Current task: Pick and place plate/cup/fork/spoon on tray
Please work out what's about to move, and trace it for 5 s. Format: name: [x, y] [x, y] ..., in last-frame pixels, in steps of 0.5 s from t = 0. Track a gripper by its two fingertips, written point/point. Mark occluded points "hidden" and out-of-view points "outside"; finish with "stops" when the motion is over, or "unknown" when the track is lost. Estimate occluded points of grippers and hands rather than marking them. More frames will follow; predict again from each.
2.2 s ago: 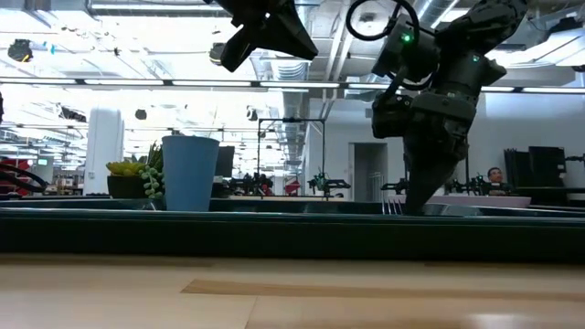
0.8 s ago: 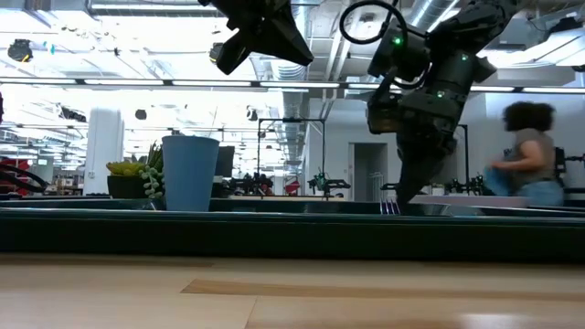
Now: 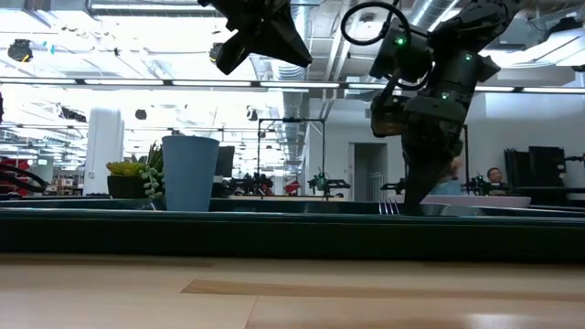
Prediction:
robot's left gripper: [309, 64]/[310, 63] [308, 65]/[309, 64] [278, 73]/[279, 72] [46, 97]/[69, 87] outside outside outside outside outside outside outside
robot's right gripper: [410, 207]/[410, 207] [399, 211]/[399, 212] [404, 192]/[404, 193] [420, 129]/[421, 131] [421, 124]/[421, 126] [422, 124]/[422, 126] [420, 123]/[420, 125] [368, 45]/[367, 50] outside outside outside

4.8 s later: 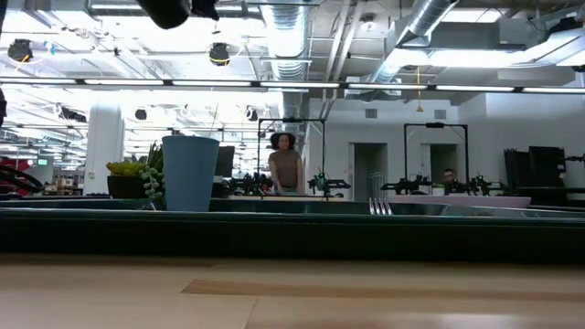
red-handled spoon: hidden hidden hidden hidden [377, 17] [377, 35] [368, 58] [355, 83] [416, 85] [443, 137] [470, 188]
robot's left gripper: outside outside outside outside [355, 45]/[358, 16] [352, 56]/[355, 42] [351, 58]/[351, 57] [338, 95]/[338, 95] [410, 89]/[410, 89] [435, 149]/[435, 149] [419, 179]/[419, 179]
robot's right gripper: outside outside outside outside [364, 17]/[364, 17] [358, 41]/[358, 41] [358, 40]/[359, 45] [404, 23]/[404, 32] [413, 21]/[413, 31] stops

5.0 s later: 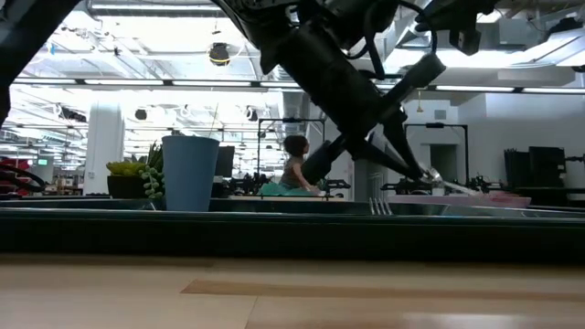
red-handled spoon: [470, 188] [482, 196] [486, 205] [472, 208] [454, 211] [445, 211] stops
robot's left gripper: [419, 179]/[419, 179] [430, 191]/[430, 191] [425, 196]/[425, 196] [424, 200]/[424, 200] [426, 204]/[427, 203] [417, 209]/[431, 200] [383, 121]/[397, 109] [355, 127]/[369, 112] [357, 122]/[370, 103] [355, 110]/[366, 89] [352, 114]/[364, 94]
robot's right gripper: [417, 20]/[417, 30] [416, 19]/[417, 30] [416, 19]/[417, 30] [416, 19]/[417, 30] [416, 19]/[417, 29] [416, 19]/[417, 29] [418, 20]/[419, 30] [431, 49]/[435, 56] [458, 139]/[461, 140] [476, 174]/[471, 171] [470, 206]/[469, 201]

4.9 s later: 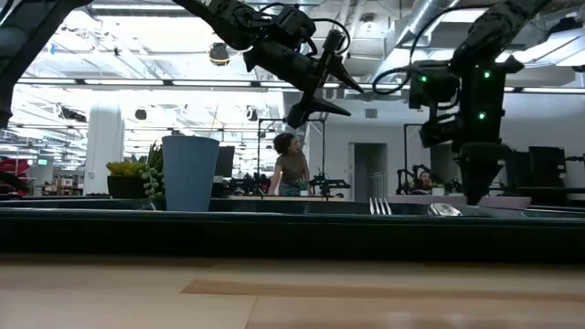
lavender plate: [459, 202] [465, 196] [463, 175] [418, 134] [409, 124] [407, 115] [403, 111] [365, 81] [282, 55] [212, 61] [198, 106]
robot's left gripper: [352, 114]/[364, 93] [352, 114]/[364, 94] [351, 115]/[362, 95] [348, 117]/[360, 98] [343, 124]/[356, 106] [347, 122]/[352, 116] [346, 123]/[346, 123] [322, 100]/[322, 100] [212, 62]/[212, 62] [108, 79]/[109, 79] [78, 132]/[78, 132]
robot's right gripper: [471, 203]/[469, 198] [474, 217]/[476, 214] [444, 165]/[444, 165] [419, 124]/[419, 124] [412, 112]/[412, 112] [408, 109]/[408, 109] [396, 88]/[395, 91] outside outside stops

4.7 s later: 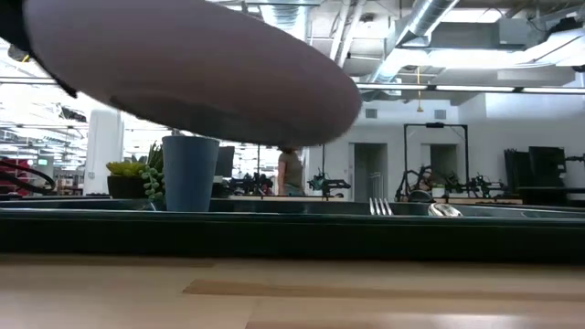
lavender plate: [192, 68] [202, 132] [207, 184] [198, 189] [199, 197] stops
robot's left gripper: [81, 92]/[81, 92] [100, 159]/[100, 159] [98, 185]/[98, 184] [76, 192]/[99, 184] [68, 173]/[112, 157] [145, 44]/[158, 15] [131, 17]/outside [141, 28]/[131, 0] [132, 41]/[111, 12] [144, 68]/[131, 46] [145, 72]/[133, 50]
robot's right gripper: outside outside outside outside outside outside outside outside/[477, 2] [467, 23]/[454, 48] [452, 64]/[447, 82] [452, 85]/[447, 100]

